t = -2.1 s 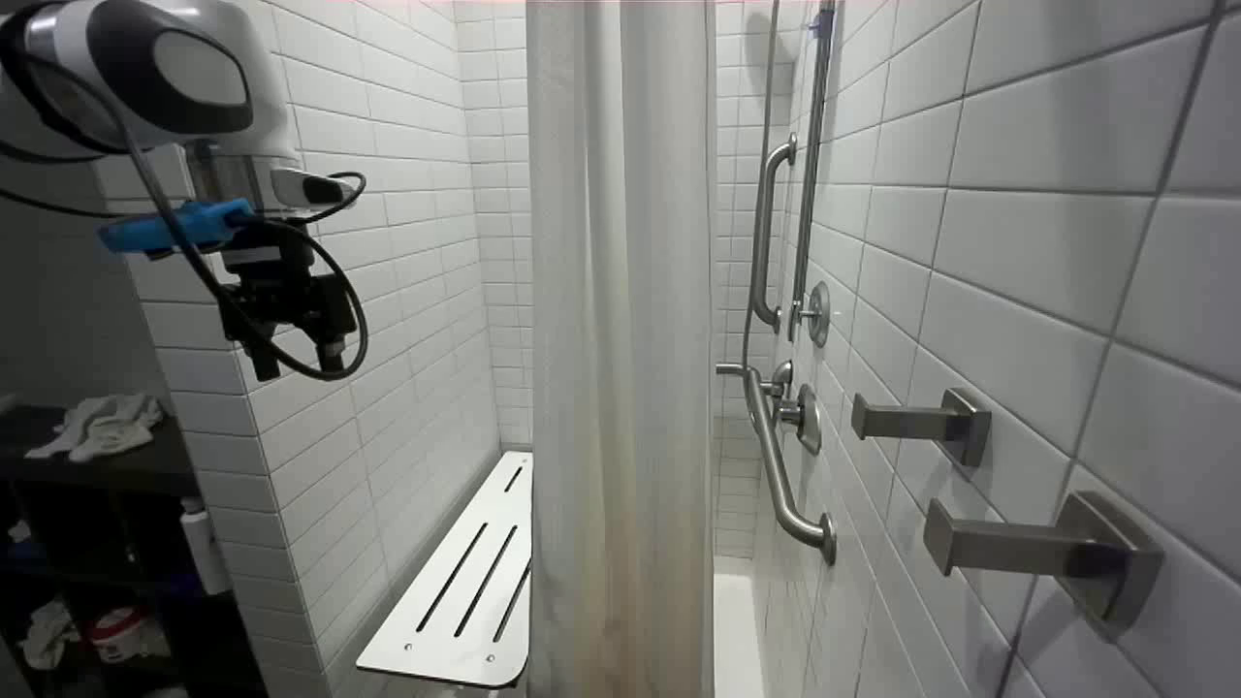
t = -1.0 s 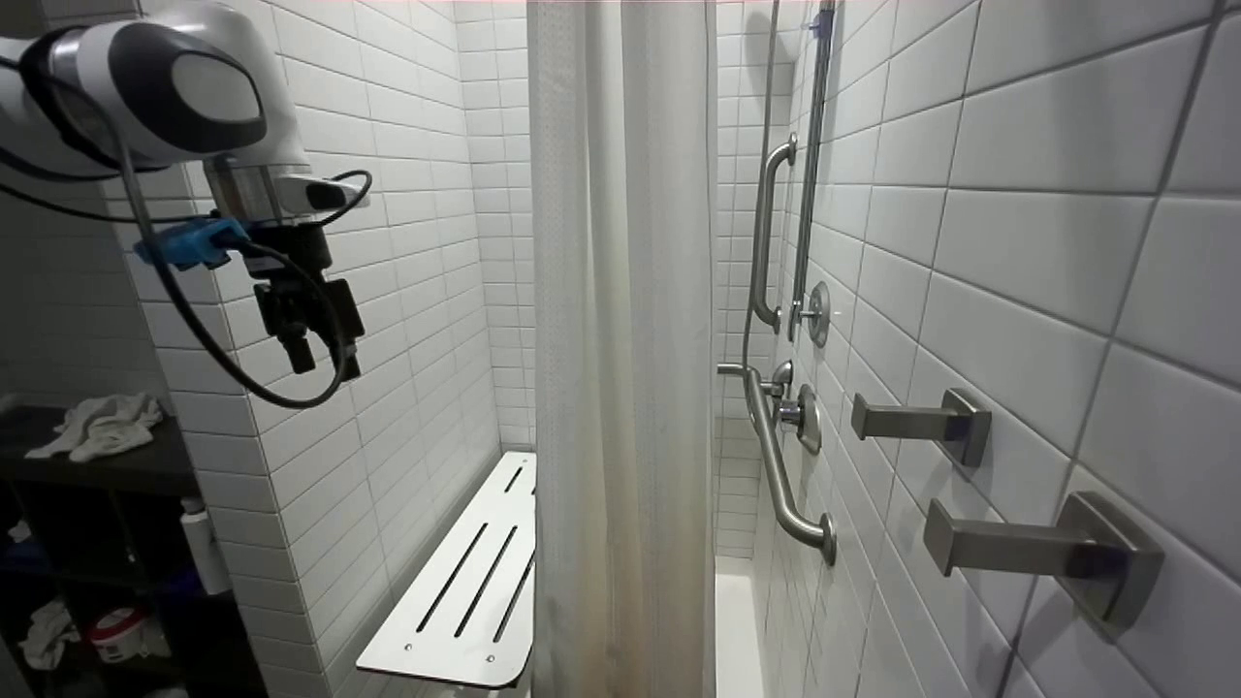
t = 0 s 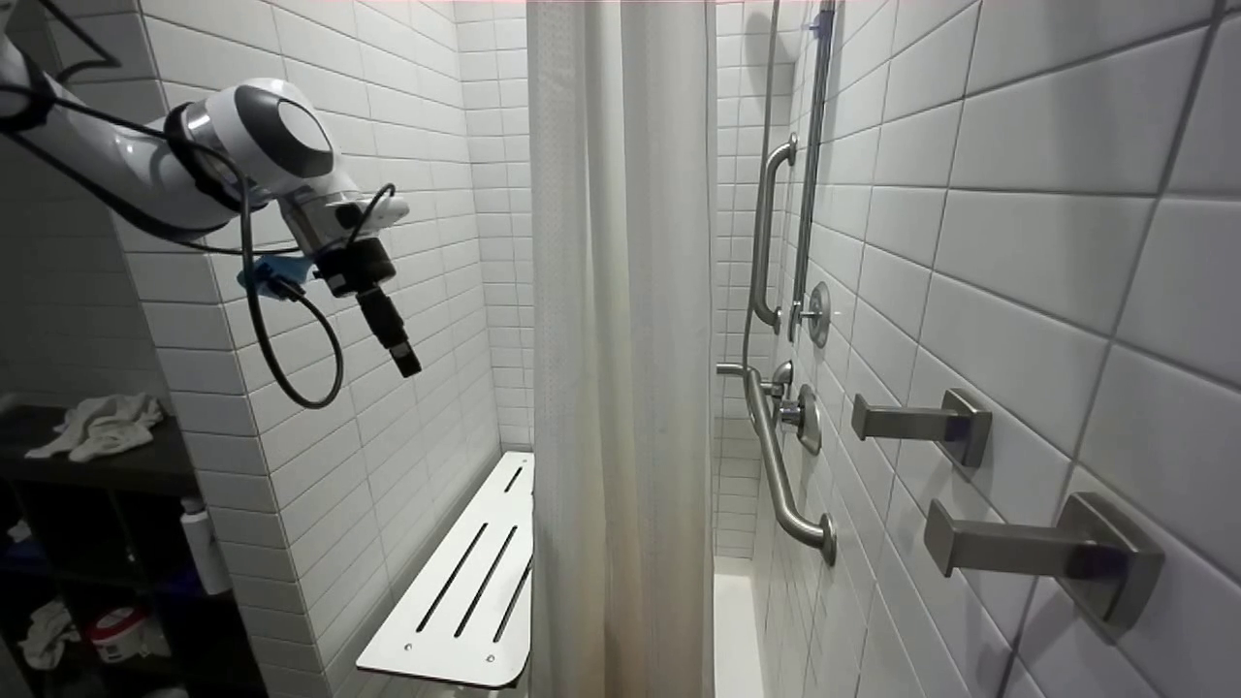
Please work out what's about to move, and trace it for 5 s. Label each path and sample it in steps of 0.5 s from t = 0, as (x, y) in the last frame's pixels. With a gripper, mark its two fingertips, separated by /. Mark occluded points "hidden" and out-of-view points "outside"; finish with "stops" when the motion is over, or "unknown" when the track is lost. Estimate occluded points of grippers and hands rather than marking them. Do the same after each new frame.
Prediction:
gripper: (416, 377)/(415, 372) (448, 340)/(460, 342) (473, 356)/(487, 357) (483, 334)/(502, 335) (478, 306)/(501, 309) (465, 270)/(473, 282) (501, 271)/(499, 286) (556, 291)/(551, 304) (586, 304)/(584, 310) (575, 329)/(575, 329) (523, 338)/(523, 338)

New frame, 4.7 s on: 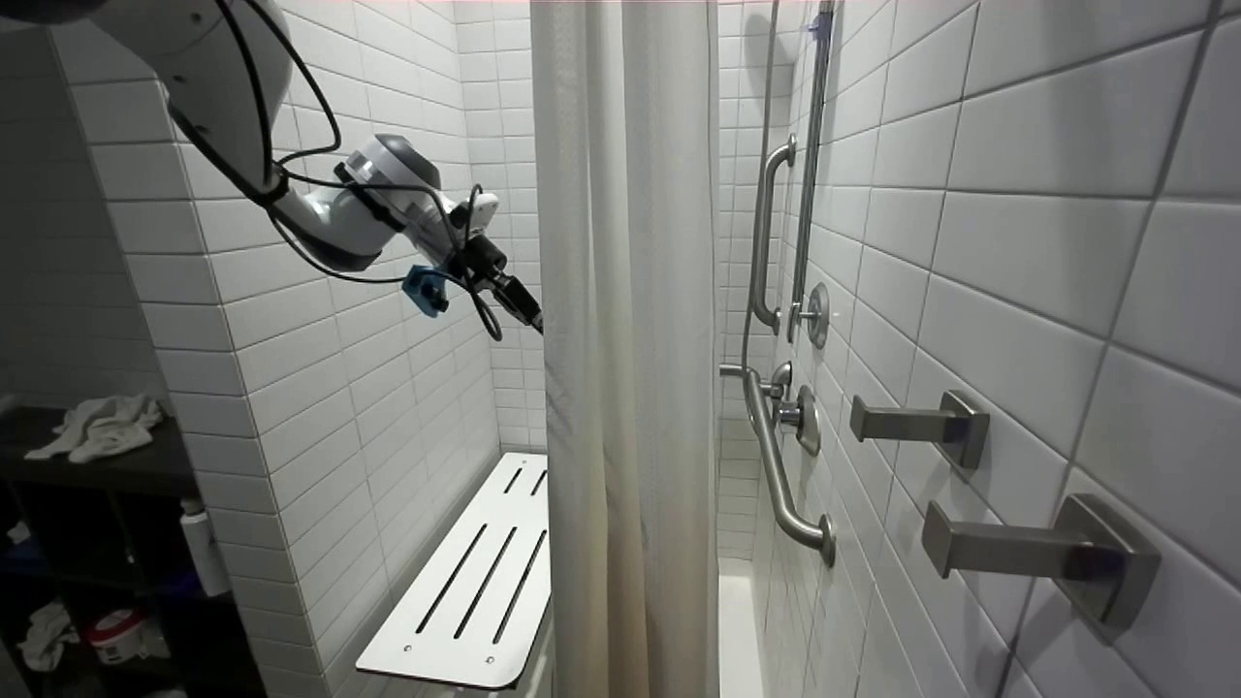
gripper: (556, 336)/(556, 336) (497, 339)/(497, 339) (470, 333)/(471, 334) (461, 328)/(479, 329) (469, 305)/(502, 303) (511, 295)/(543, 289) (521, 302)/(546, 298) (533, 310)/(558, 307) (548, 298)/(570, 298) (572, 272)/(591, 275) (605, 288)/(613, 290)

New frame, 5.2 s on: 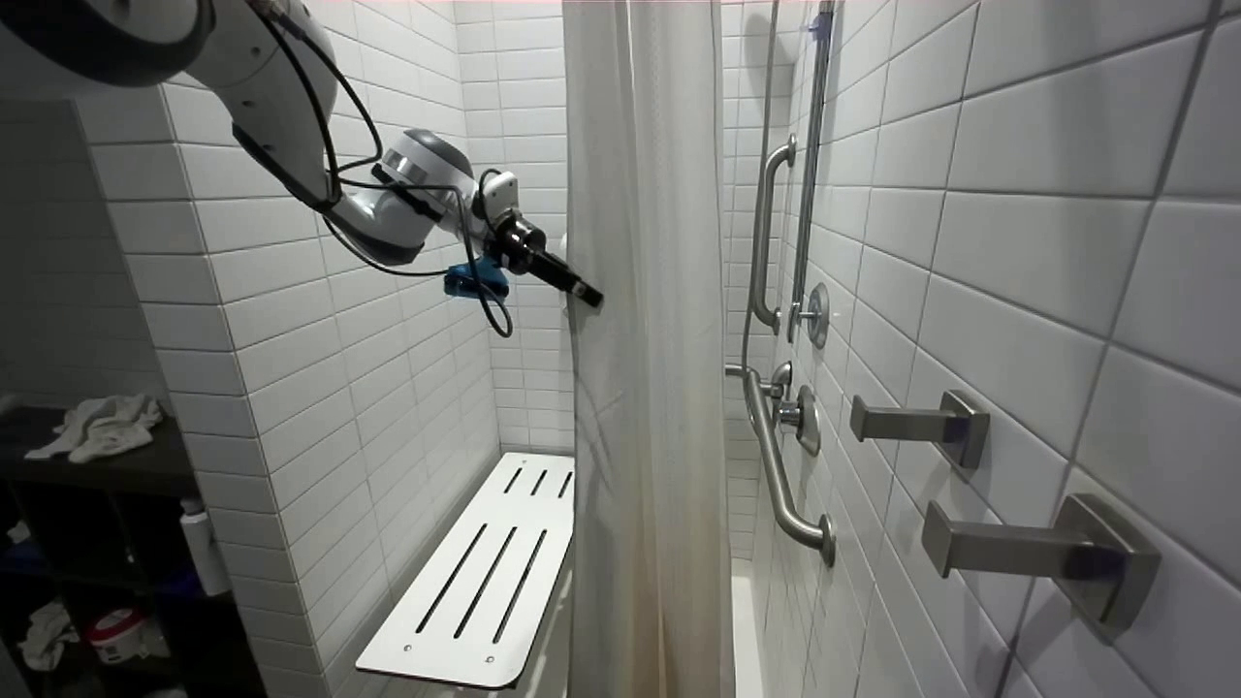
white shower curtain: (648, 349) (624, 349) (598, 349) (572, 348) (541, 345) (506, 343) (477, 341) (458, 341) (441, 340) (423, 339) (403, 337)
gripper: (601, 300)/(604, 300) (563, 315)/(563, 315) (528, 322)/(528, 322) (462, 318)/(462, 318) (399, 321)/(399, 321) (335, 322)/(335, 322) (286, 321)/(286, 321) (263, 318)/(263, 318) (236, 317)/(236, 317) (193, 312)/(193, 312) (161, 309)/(161, 309)

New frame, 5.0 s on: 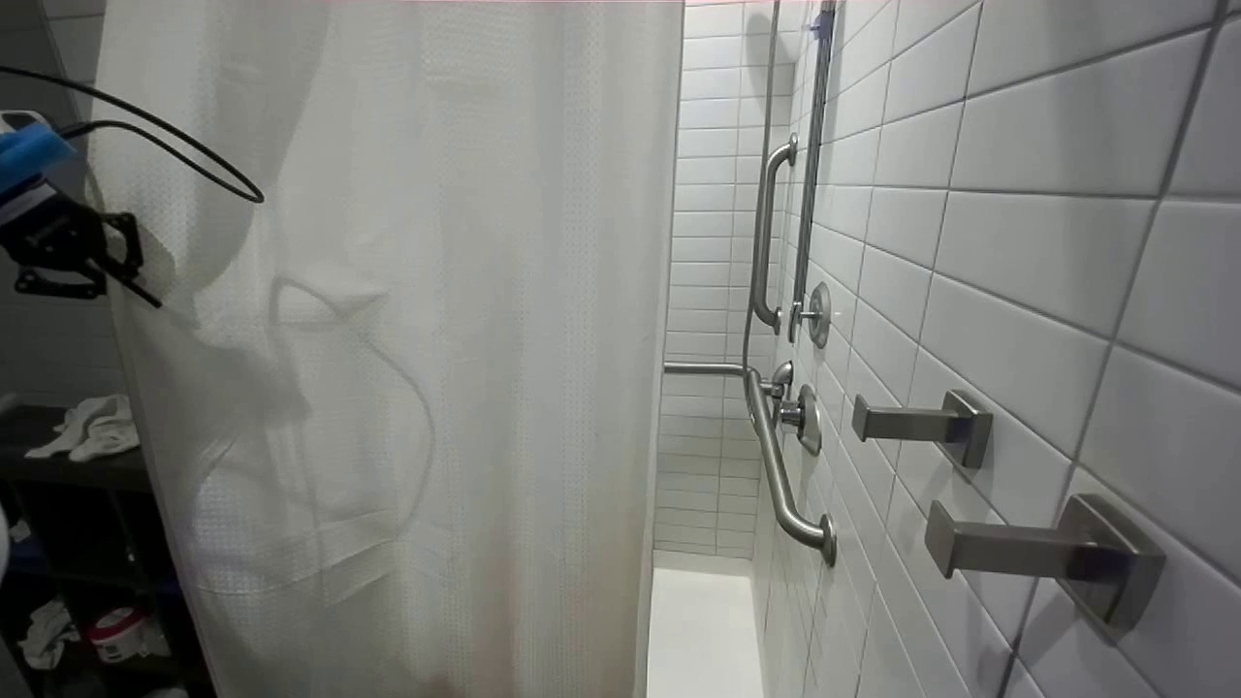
white shower curtain: (403, 337) (389, 337) (433, 337) (482, 336) (503, 335) stops
gripper: (161, 309)/(161, 309) (146, 307)/(146, 307) (162, 293)/(132, 318) (171, 274)/(109, 325) (206, 265)/(147, 315) (277, 256)/(224, 298) (374, 310)/(320, 333) (409, 353)/(358, 360) (428, 391)/(386, 380) (502, 419)/(478, 392) (554, 383)/(547, 346)

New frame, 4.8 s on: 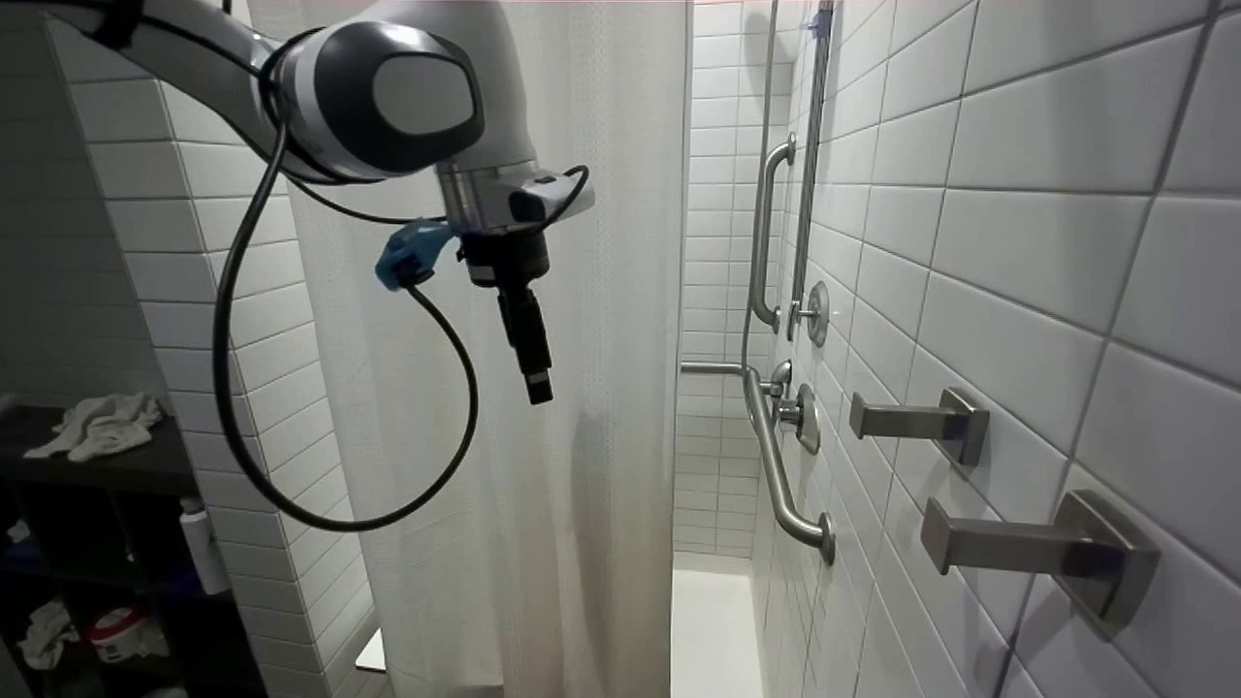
gripper: (543, 405)/(530, 370) (560, 357)/(563, 320) (527, 336)/(546, 302) (527, 320)/(555, 287) (542, 333)/(581, 301) (551, 344)/(595, 312) (551, 352)/(602, 325) (594, 353)/(647, 320) (570, 308)/(607, 267) (546, 324)/(578, 299) (540, 328)/(581, 332)

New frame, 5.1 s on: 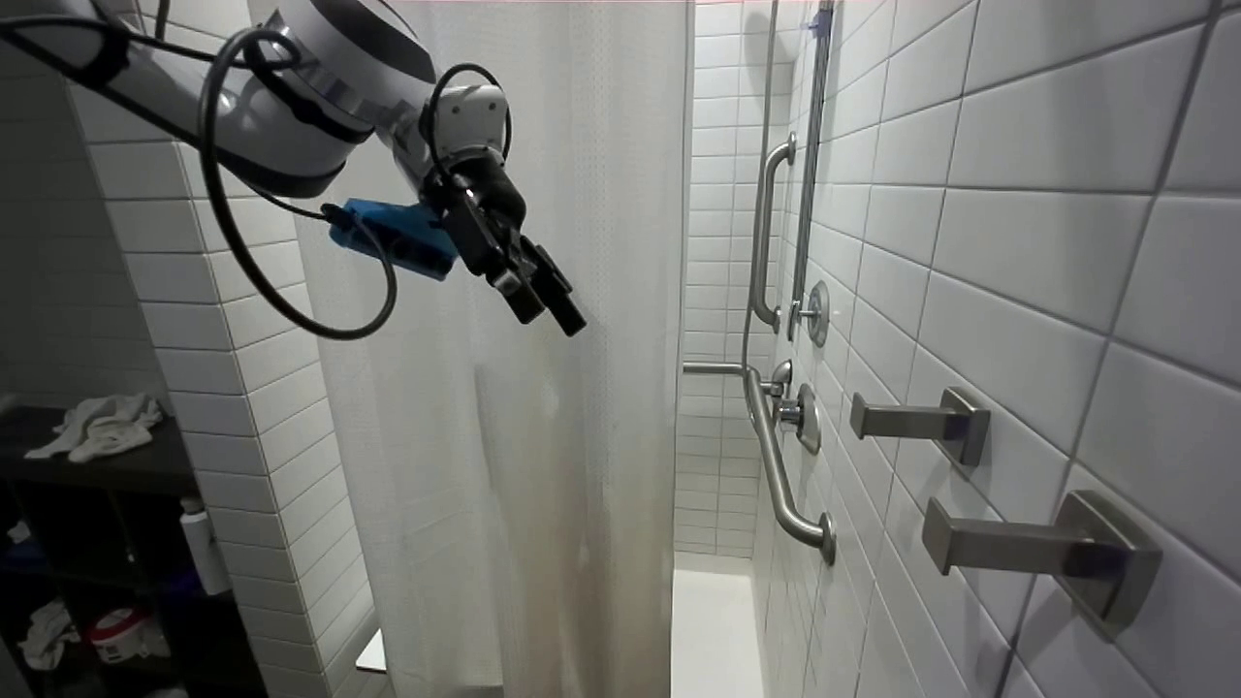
gripper: (539, 319)/(579, 333) (565, 289)/(583, 334) (625, 261)/(618, 329) (656, 249)/(627, 317) (632, 223)/(597, 292) (639, 206)/(604, 279) (673, 203)/(632, 278) (680, 205)/(629, 265) (685, 192)/(631, 245) (698, 204)/(643, 251) (719, 179)/(666, 228)

